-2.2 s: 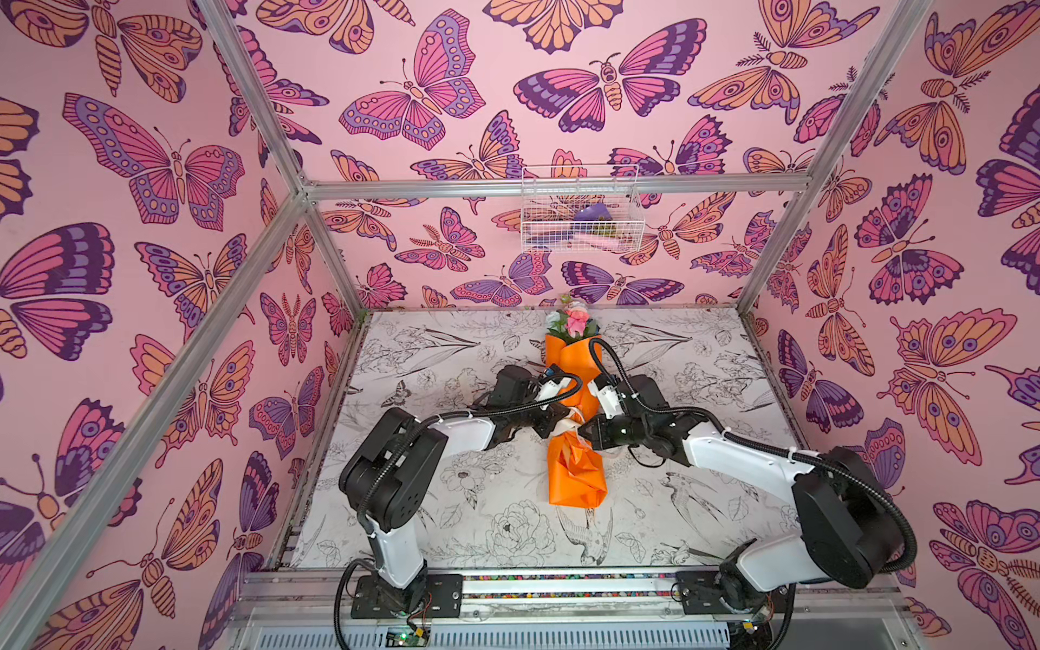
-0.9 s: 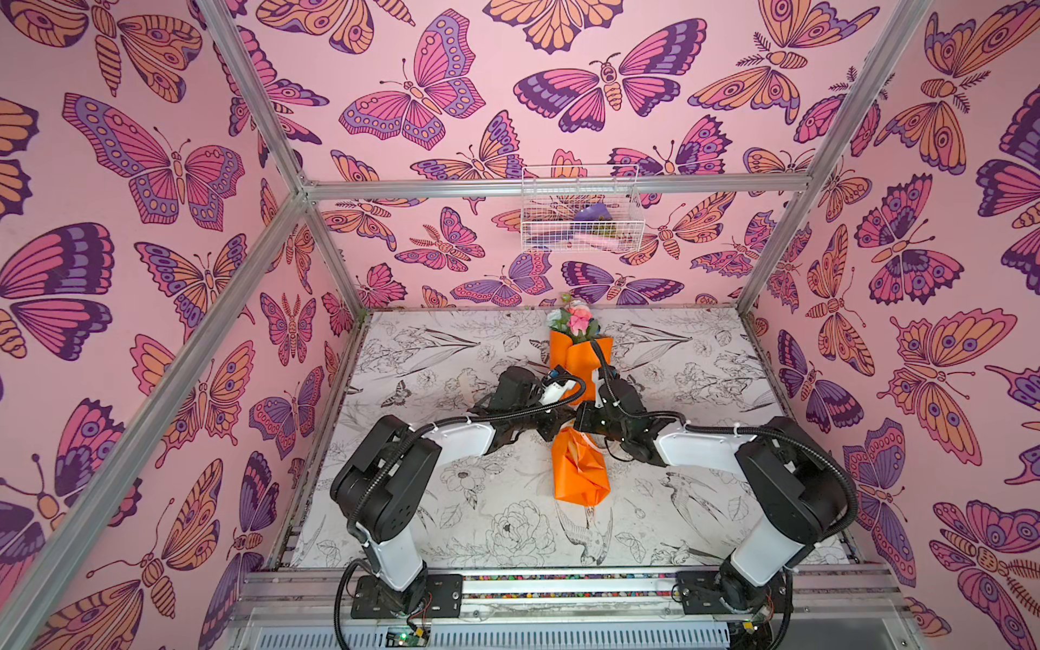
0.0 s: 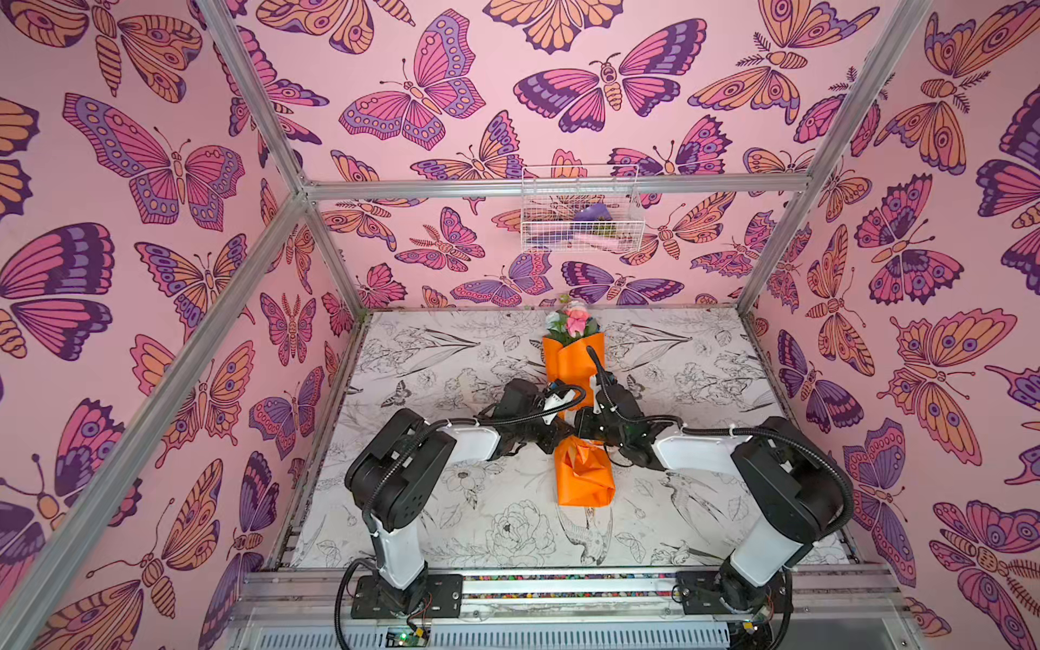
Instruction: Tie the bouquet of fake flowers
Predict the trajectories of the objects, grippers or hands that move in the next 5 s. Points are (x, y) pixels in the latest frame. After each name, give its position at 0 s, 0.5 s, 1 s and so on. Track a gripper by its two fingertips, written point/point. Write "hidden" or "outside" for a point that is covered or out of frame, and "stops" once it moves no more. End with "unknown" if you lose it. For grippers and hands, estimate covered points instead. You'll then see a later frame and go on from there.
robot's left gripper: (574, 431)/(574, 432) (574, 432)/(574, 433) (576, 436)/(576, 436) (576, 437)/(577, 438) (576, 437)/(577, 438) (576, 437)/(577, 438) (576, 438)/(577, 438) (565, 433)/(575, 442) (530, 428)/(553, 436) (536, 436)/(553, 443) (546, 439)/(547, 440)

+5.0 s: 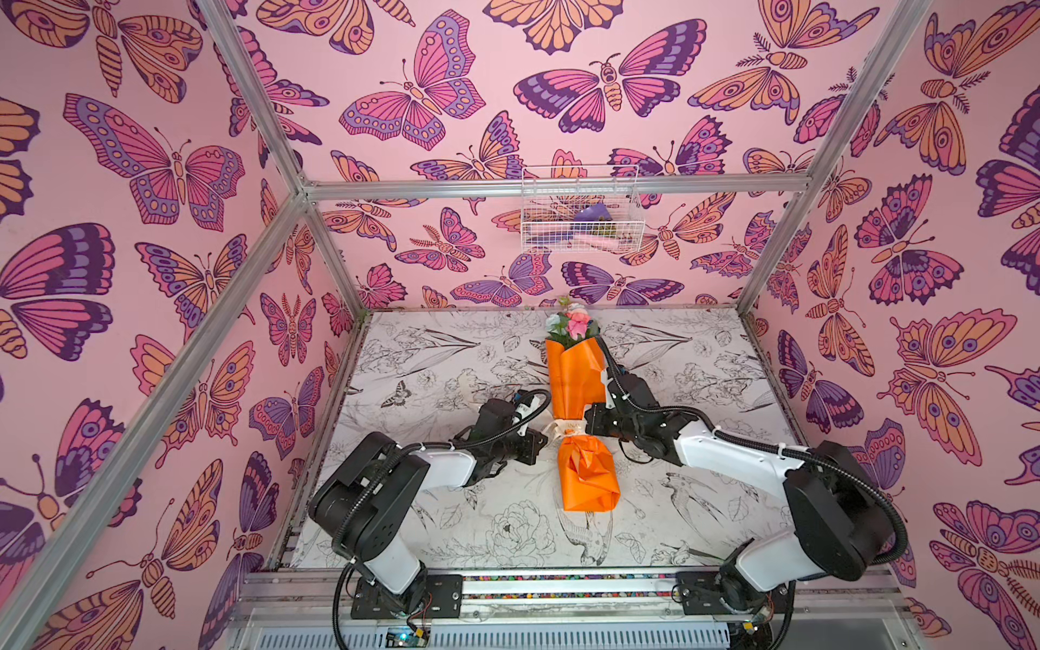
robot's left gripper: (546, 439)/(547, 440) (554, 441)/(555, 441) (553, 443)/(554, 443) (552, 436)/(553, 436) (542, 434)/(543, 434) (515, 419)/(516, 419) (508, 419)/(509, 419) (507, 415)/(514, 414) (516, 391)/(539, 396) (565, 419)/(587, 434) (561, 425)/(578, 436)
robot's right gripper: (585, 414)/(585, 414) (616, 414)/(616, 414) (635, 417)/(635, 417) (653, 418)/(653, 418) (645, 416)/(646, 416) (618, 415)/(619, 416) (617, 411)/(618, 411) (615, 412)/(615, 412) (601, 400)/(601, 400) stops

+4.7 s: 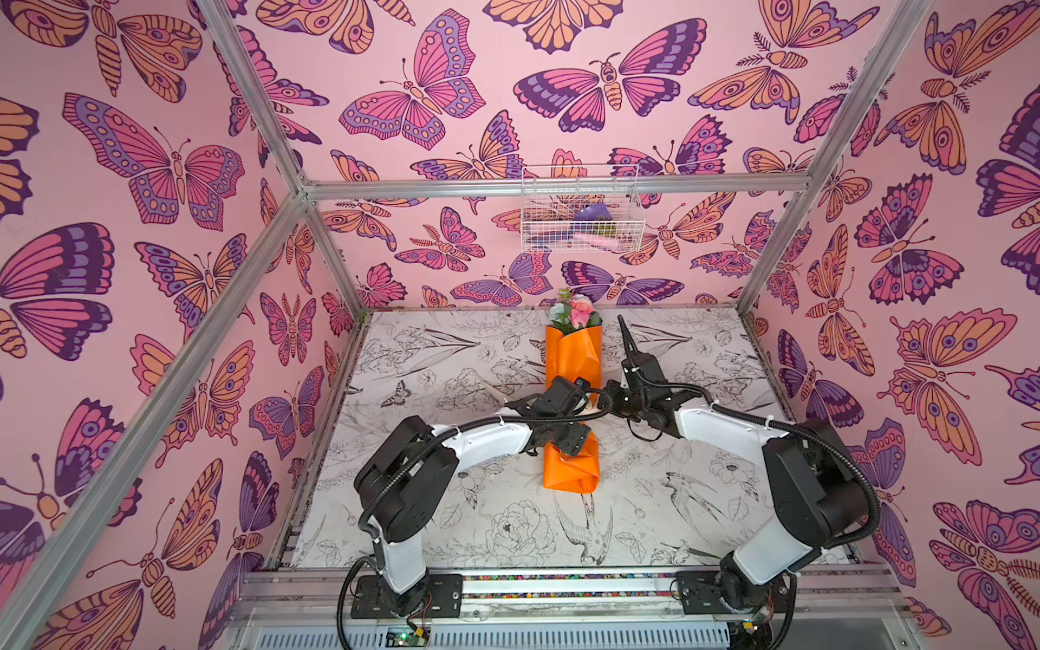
robot's left gripper: (560, 421)/(585, 437) (562, 426)/(572, 432) (565, 421)/(568, 422) (568, 433)/(569, 433) (566, 455)/(567, 455) (569, 457)/(570, 457) (570, 457)/(571, 457) (572, 459)/(572, 459) (563, 478)/(563, 478) (538, 451)/(554, 453) (509, 423)/(533, 417)
robot's right gripper: (600, 398)/(600, 398) (598, 399)/(598, 399) (597, 400)/(597, 400) (598, 398)/(598, 398) (588, 385)/(595, 389) (581, 390)/(589, 395) (577, 395)/(585, 399) stops

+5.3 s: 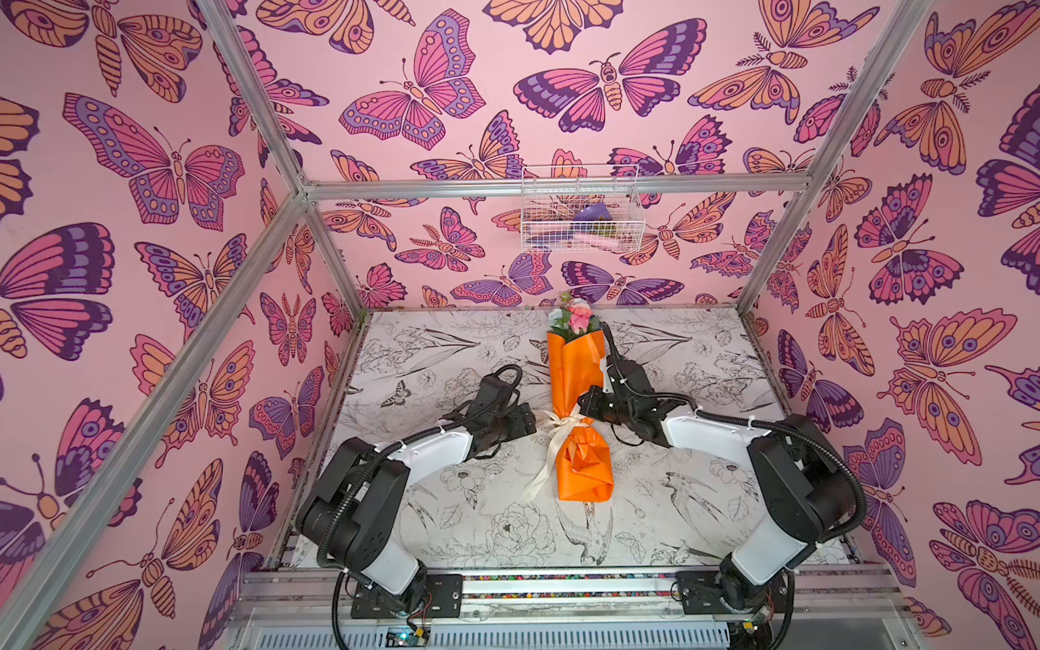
robot's left gripper: (505, 428)/(534, 419) (520, 431)/(536, 424) (531, 424)/(531, 424) (529, 423)/(529, 423) (525, 421)/(526, 421) (524, 422)/(525, 422) (519, 421)/(520, 421) (514, 423)/(514, 423) (512, 419)/(513, 419) (502, 402)/(521, 393) (436, 371)/(478, 361)
robot's right gripper: (578, 401)/(578, 401) (577, 401)/(578, 401) (582, 400)/(582, 400) (596, 405)/(596, 405) (611, 417)/(611, 417) (621, 421)/(621, 421) (618, 420)/(619, 421) (616, 421)/(616, 421) (608, 419)/(612, 421) (608, 397)/(623, 401) (654, 379)/(694, 389)

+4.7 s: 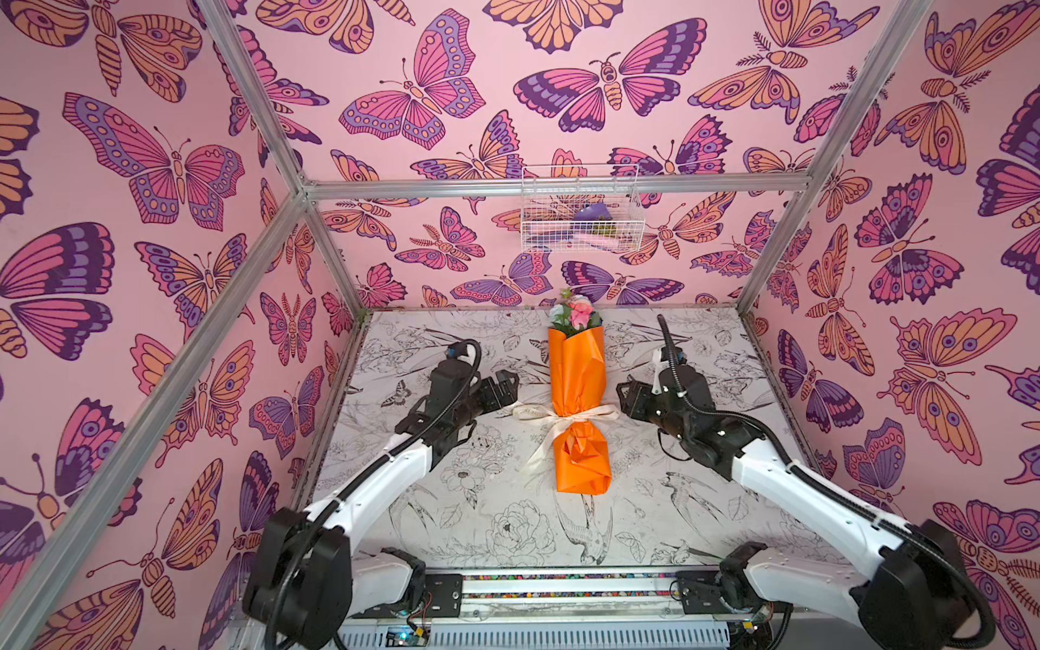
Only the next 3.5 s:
robot's left gripper: (484, 389)/(517, 378) (412, 379)/(456, 367) (383, 414)/(426, 405) (404, 410)/(444, 408) (413, 395)/(451, 396) stops
robot's right gripper: (617, 388)/(637, 393) (690, 381)/(736, 395) (718, 405)/(766, 420) (713, 403)/(760, 413) (700, 404)/(745, 412) (678, 396)/(720, 397) stops

